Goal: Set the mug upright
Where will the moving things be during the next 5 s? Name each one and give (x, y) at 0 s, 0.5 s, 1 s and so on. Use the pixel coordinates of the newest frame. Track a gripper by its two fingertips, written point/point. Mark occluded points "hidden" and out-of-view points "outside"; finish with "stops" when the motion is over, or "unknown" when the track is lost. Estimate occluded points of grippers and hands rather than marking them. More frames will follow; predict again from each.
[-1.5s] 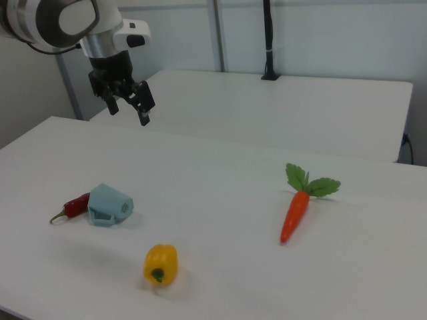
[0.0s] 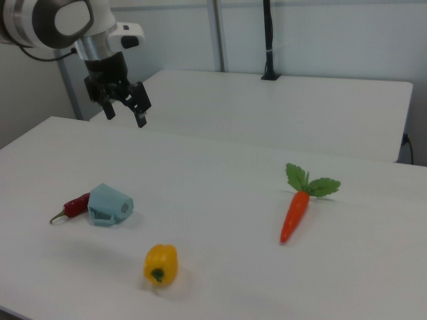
light blue hexagonal mug: (110, 205) (110, 205) (110, 205) (110, 205) (114, 208) (119, 211) (124, 213) (129, 211) (129, 191) (129, 172) (152, 184)
gripper: (142, 126)/(114, 119) (123, 132)/(100, 131) (110, 158)/(91, 161) (109, 180)/(94, 183) (114, 183)/(99, 186) (120, 192)/(107, 199) (126, 199)/(116, 206) (130, 200)/(126, 202) (127, 194)/(125, 194) (142, 171)/(139, 171) (181, 181)/(178, 181)

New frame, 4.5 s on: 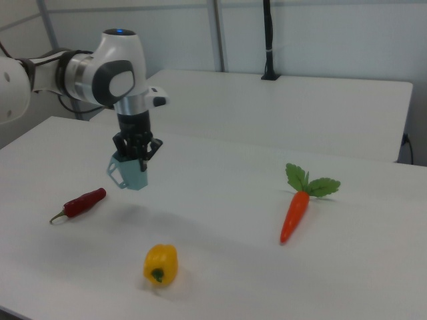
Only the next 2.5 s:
light blue hexagonal mug: (129, 171) (154, 184) (173, 195) stops
gripper: (144, 171)/(142, 170) (183, 183)/(180, 183) (189, 197)/(186, 197) (200, 180)/(175, 180) (168, 123)/(137, 116) (116, 114)/(88, 102)

